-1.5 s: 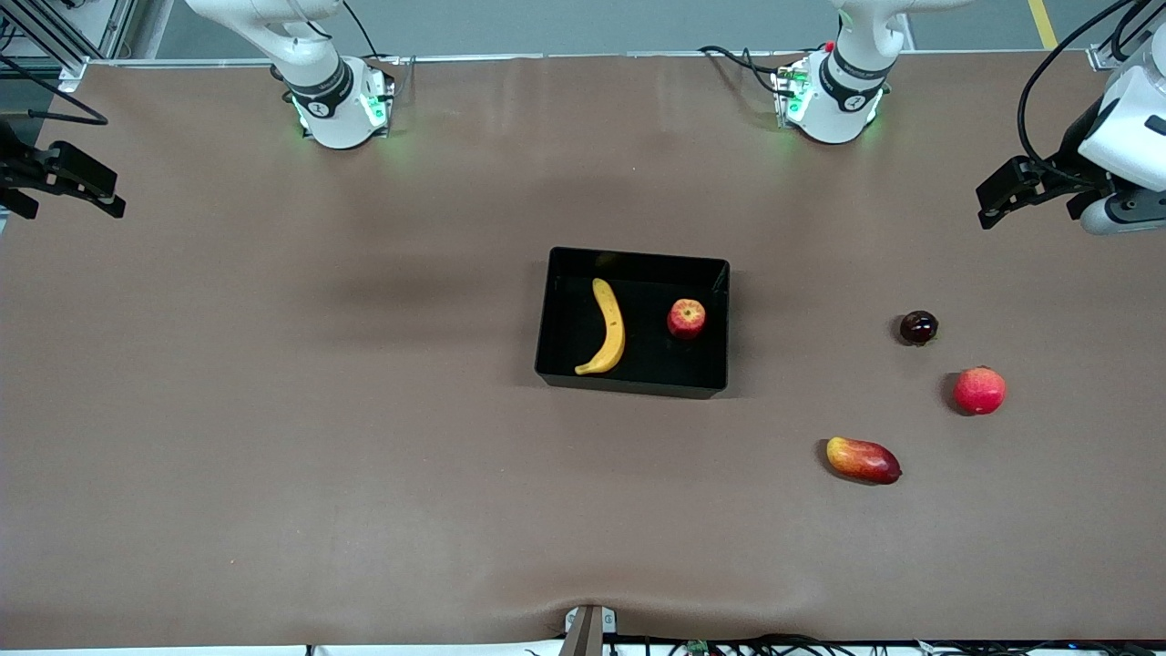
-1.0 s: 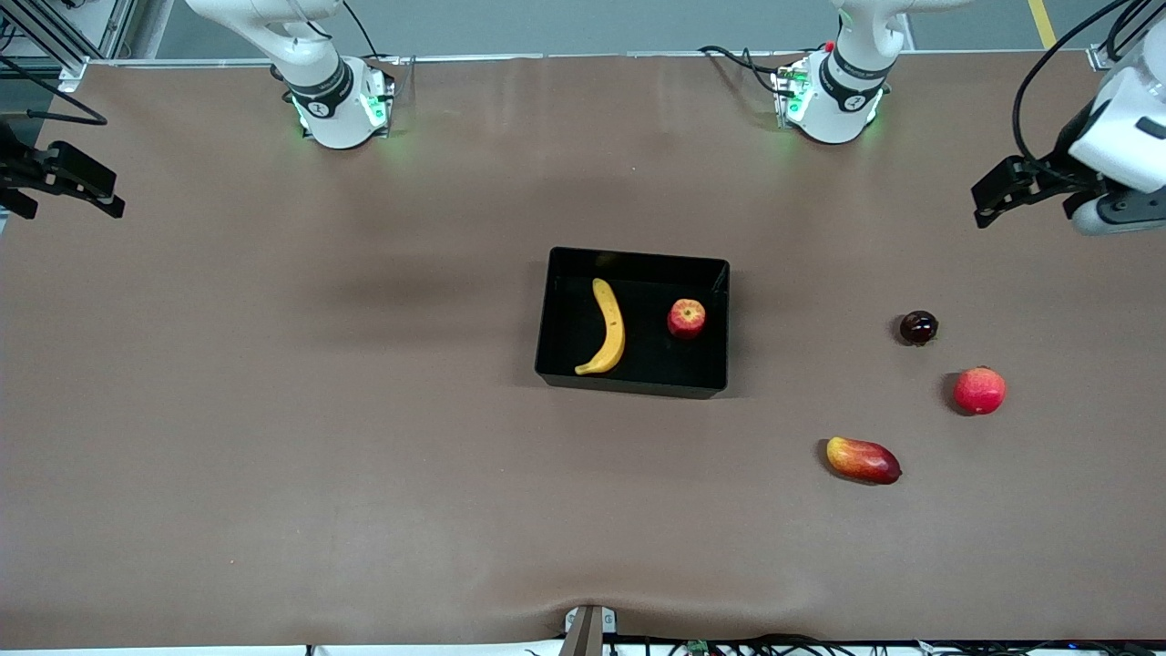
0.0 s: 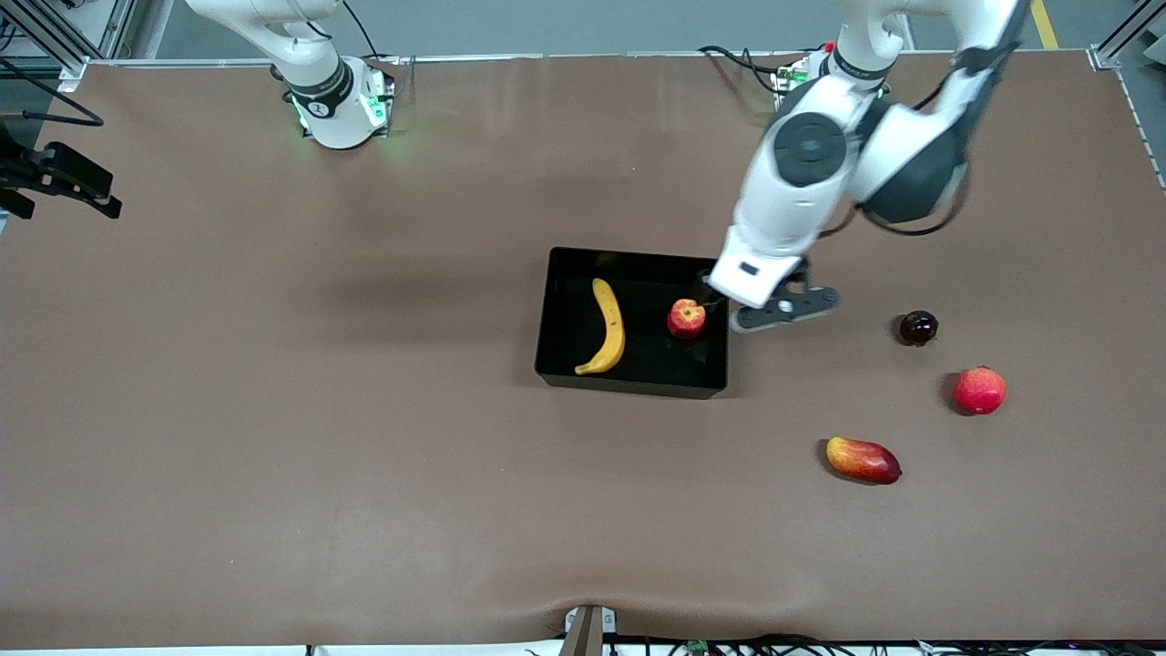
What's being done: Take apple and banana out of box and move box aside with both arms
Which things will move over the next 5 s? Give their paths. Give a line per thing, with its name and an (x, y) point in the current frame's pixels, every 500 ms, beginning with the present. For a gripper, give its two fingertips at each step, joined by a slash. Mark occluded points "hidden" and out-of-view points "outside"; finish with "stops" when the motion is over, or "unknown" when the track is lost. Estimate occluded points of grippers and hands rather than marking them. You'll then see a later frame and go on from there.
red-yellow apple: (687, 317) hidden hidden hidden hidden hidden (831, 359) (849, 358) (864, 357) stops
robot's left gripper: (712, 307)/(770, 293) (679, 318)/(719, 286) (675, 331)/(699, 292) (682, 337)/(697, 305) (673, 350)/(690, 317) (725, 361)/(750, 326) (838, 380)/(864, 348) (862, 380)/(887, 352) (852, 383)/(885, 347) (797, 355)/(841, 321) (682, 322)/(731, 297)

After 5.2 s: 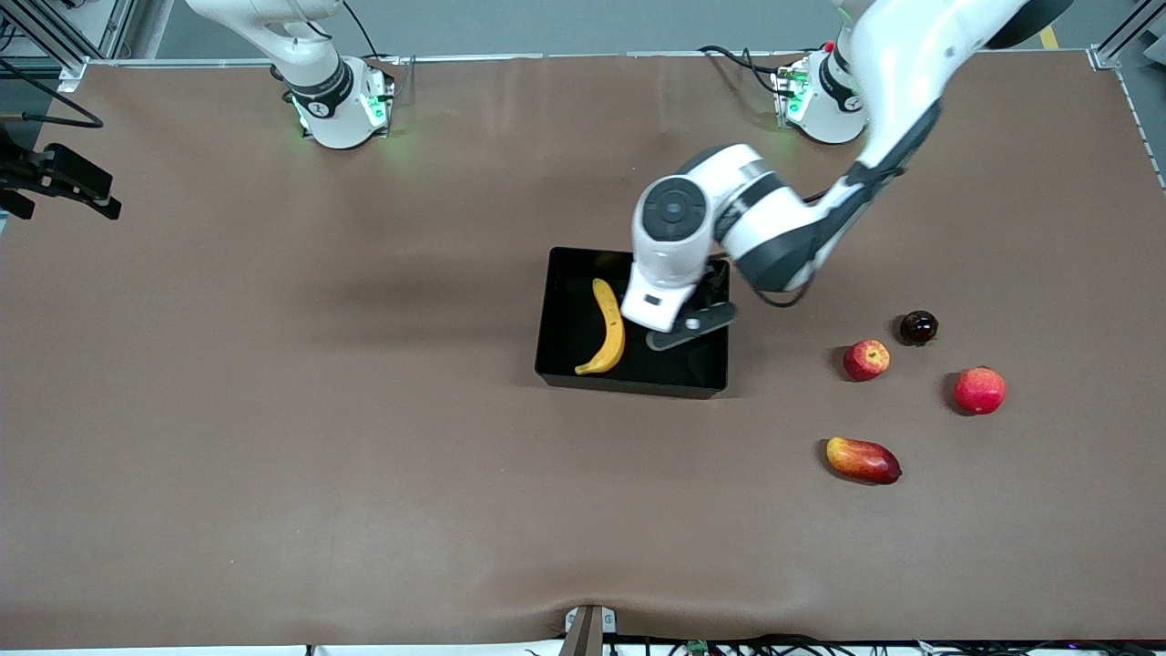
yellow banana: (605, 328) (605, 328) (601, 327) (585, 323) (588, 318) (714, 349) (871, 396) (949, 432) stops
black box: (634, 323) (634, 323) (634, 323) (626, 320) (618, 317) stops
robot's left gripper: (639, 316)/(689, 296) (596, 325)/(644, 315) (573, 324)/(620, 322) (580, 321)/(598, 322) (582, 309)/(601, 310) (714, 345)/(737, 343) (861, 390)/(882, 382) (947, 427)/(965, 419) (947, 435)/(964, 427) (934, 440)/(961, 428) (966, 432)/(1025, 413)
robot's right gripper: (33, 212)/(115, 212) (33, 212)/(114, 212) (34, 212)/(115, 212) (51, 222)/(130, 221) (105, 243)/(180, 238) (205, 261)/(271, 249) (350, 281)/(412, 277) (460, 285)/(516, 288) (502, 301)/(552, 307) (526, 301)/(550, 305) (525, 304)/(528, 304)

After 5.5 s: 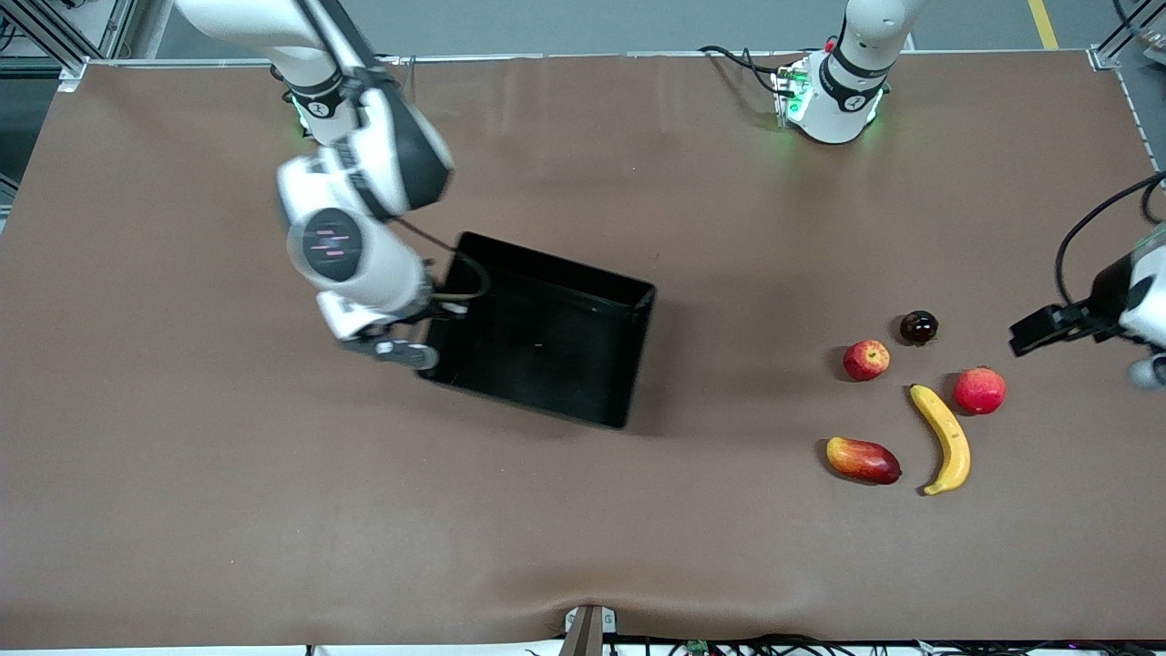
black box: (537, 330) (362, 333) (269, 338) (260, 348) stops
robot's left gripper: (1018, 348)/(1091, 334) (1018, 294)/(1095, 281) (1007, 261)/(1086, 247) (1009, 278)/(1087, 261) (988, 267)/(1067, 251) (981, 243)/(1059, 234) (956, 228)/(1034, 223) (941, 244)/(1016, 239) stops
robot's right gripper: (437, 313)/(440, 314) (271, 321)/(274, 322) (167, 333)/(170, 334) (175, 346)/(178, 347) (171, 346)/(181, 347) (111, 378)/(156, 376) (126, 388)/(186, 387) (89, 283)/(160, 276) (51, 193)/(126, 192) stops

